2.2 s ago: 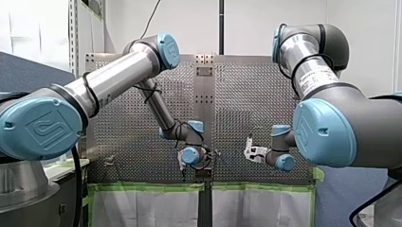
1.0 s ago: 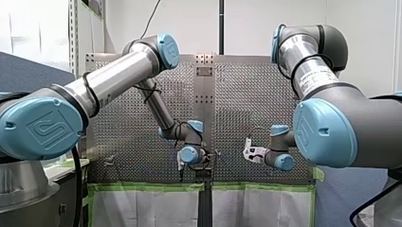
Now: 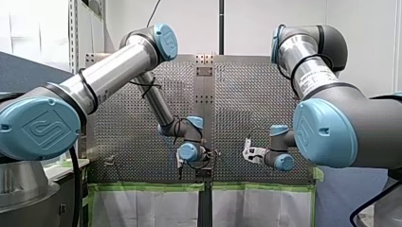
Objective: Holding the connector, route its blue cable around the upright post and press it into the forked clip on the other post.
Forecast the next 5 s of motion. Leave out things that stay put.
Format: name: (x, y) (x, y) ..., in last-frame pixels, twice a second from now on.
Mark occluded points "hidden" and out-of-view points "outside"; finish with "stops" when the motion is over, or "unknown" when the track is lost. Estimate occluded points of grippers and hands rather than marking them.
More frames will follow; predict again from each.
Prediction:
robot's left gripper: (208, 155) (212, 159) (215, 159) (215, 159) (216, 151) (220, 140) (215, 131) (209, 125) (202, 117) (191, 113) (178, 110)

